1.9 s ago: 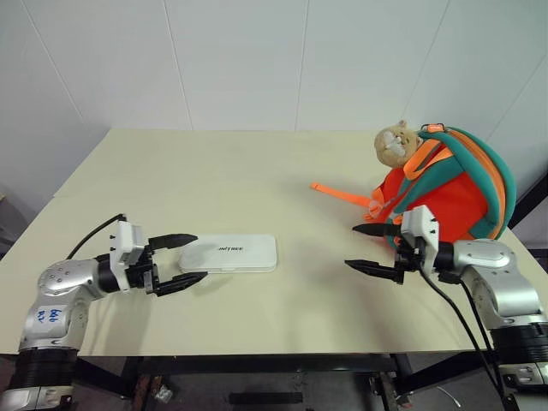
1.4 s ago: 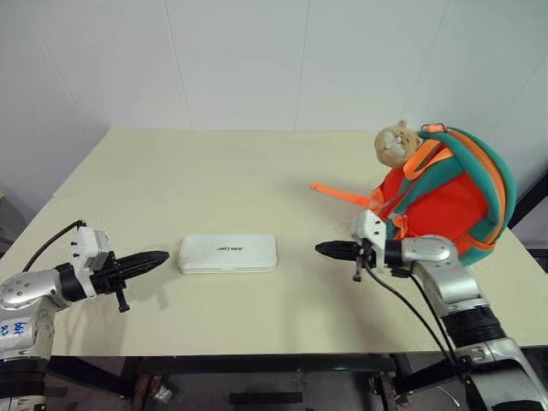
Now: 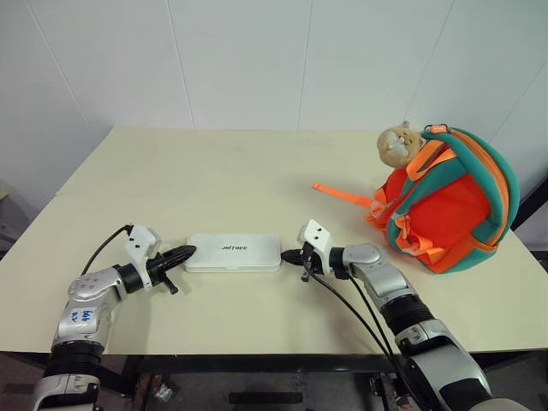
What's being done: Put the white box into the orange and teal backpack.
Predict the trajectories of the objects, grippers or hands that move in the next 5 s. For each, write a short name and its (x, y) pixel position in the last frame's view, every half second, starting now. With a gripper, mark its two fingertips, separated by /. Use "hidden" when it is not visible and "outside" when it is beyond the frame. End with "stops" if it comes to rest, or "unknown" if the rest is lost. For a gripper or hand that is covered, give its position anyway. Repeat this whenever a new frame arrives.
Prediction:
white box: (233, 253) (231, 253) (235, 253) (242, 252) (270, 253) (286, 254) stops
orange and teal backpack: (447, 199) (447, 199) (447, 199) (447, 199) (451, 199) (458, 200) stops
left gripper: (195, 247)/(196, 249) (187, 238)/(188, 241) (188, 244)/(189, 246) (196, 245)/(197, 247) (223, 247)/(223, 249) (238, 250)/(239, 253) (231, 249)/(232, 250) (224, 249)/(226, 248) (234, 246)/(236, 245) (248, 245)/(252, 243) (247, 252)/(253, 241)
right gripper: (281, 254)/(281, 257) (288, 256)/(288, 259) (285, 255)/(285, 257) (290, 254)/(290, 257) (317, 256)/(317, 259) (333, 257)/(333, 259) (331, 249)/(331, 251) (328, 240)/(329, 243) (323, 244)/(325, 246) (313, 251)/(317, 256) (310, 251)/(315, 261)

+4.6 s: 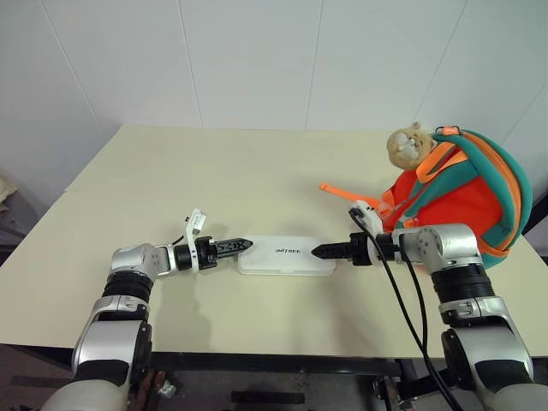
white box: (286, 254) (287, 255) (293, 255) (282, 256) (273, 260) (270, 259) (270, 258) (269, 255) (258, 241) (225, 223) (228, 223)
orange and teal backpack: (458, 200) (458, 200) (458, 200) (442, 197) (434, 195) (437, 195) (447, 195) (448, 195) (452, 195) (448, 196) (448, 196)
tan plush keychain: (408, 147) (408, 147) (408, 147) (393, 145) (386, 144) (388, 143) (397, 141) stops
left gripper: (250, 246)/(253, 243) (247, 253)/(253, 240) (251, 252)/(257, 237) (246, 259)/(254, 244) (234, 263)/(241, 255) (225, 257)/(234, 255) (237, 263)/(245, 252) (247, 261)/(253, 248) (241, 246)/(244, 235) (209, 232)/(211, 222) (212, 231)/(214, 221)
right gripper: (311, 252)/(315, 258) (310, 250)/(315, 262) (314, 250)/(318, 263) (306, 253)/(311, 266) (298, 254)/(304, 267) (296, 253)/(302, 267) (296, 253)/(302, 267) (293, 253)/(299, 266) (311, 241)/(321, 251) (381, 211)/(413, 202) (390, 192)/(423, 190)

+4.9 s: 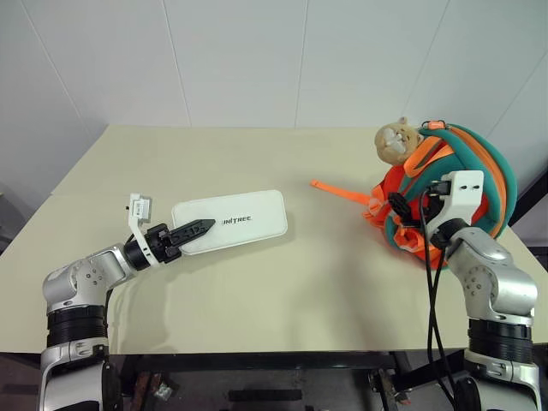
white box: (230, 223) (219, 223) (209, 218) (188, 218) (182, 193) (177, 169) (219, 174) (255, 176) (255, 177) (244, 180) (269, 183)
orange and teal backpack: (448, 196) (446, 195) (417, 193) (330, 203) (328, 217) (327, 231) (327, 232) (335, 231) (336, 229) (332, 229) (332, 228)
tan plush keychain: (398, 142) (397, 140) (358, 145) (274, 169) (280, 195) (286, 221) (285, 220) (287, 213) (283, 214) (277, 218) (280, 215)
left gripper: (213, 231)/(216, 221) (204, 232)/(206, 222) (194, 228)/(196, 218) (174, 224)/(176, 215) (164, 204)/(165, 195) (154, 183)/(154, 175) (194, 183)/(198, 180) (233, 180)/(238, 188) (235, 178)/(238, 194) (226, 180)/(228, 197) (254, 185)/(254, 202)
right gripper: (390, 194)/(425, 192) (384, 177)/(408, 181) (338, 173)/(356, 183) (288, 200)/(300, 207) (300, 231)/(310, 232) (313, 261)/(319, 256) (311, 265)/(318, 259) (309, 264)/(317, 259) stops

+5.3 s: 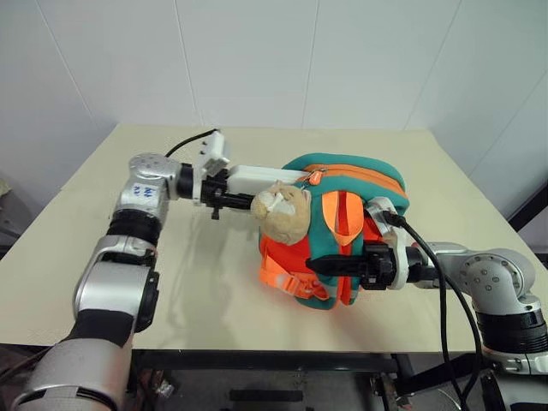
white box: (283, 185) (310, 202) hidden hidden hidden hidden hidden hidden hidden hidden hidden
orange and teal backpack: (331, 228) (330, 229) (327, 228) (325, 229) (323, 230) (323, 230) (323, 230) (319, 230) (314, 231) stops
tan plush keychain: (282, 212) (279, 212) (276, 212) (275, 215) (274, 220) (276, 222) (272, 219) (242, 210) (212, 200) (216, 228) (224, 245)
left gripper: (271, 187)/(270, 205) (294, 199)/(287, 214) (297, 185)/(284, 214) (286, 190)/(274, 222) (271, 202)/(263, 234) (273, 207)/(271, 234) (282, 201)/(287, 223) (247, 193)/(251, 211) (211, 185)/(216, 198) (217, 214)/(221, 224) (225, 232)/(230, 242)
right gripper: (306, 264)/(314, 259) (302, 262)/(310, 257) (299, 262)/(307, 257) (297, 263)/(305, 257) (295, 264)/(304, 258) (294, 263)/(303, 258) (294, 261)/(303, 256) (291, 263)/(300, 258) (289, 265)/(298, 259) stops

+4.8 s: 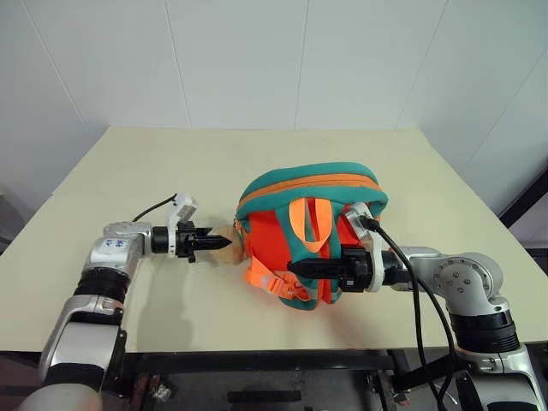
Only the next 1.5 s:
left gripper: (227, 232)/(232, 241) (216, 228)/(223, 244) (189, 218)/(199, 250) (176, 223)/(185, 254)
right gripper: (287, 267)/(296, 261) (291, 271)/(301, 260) (322, 286)/(331, 253) (362, 279)/(366, 244)

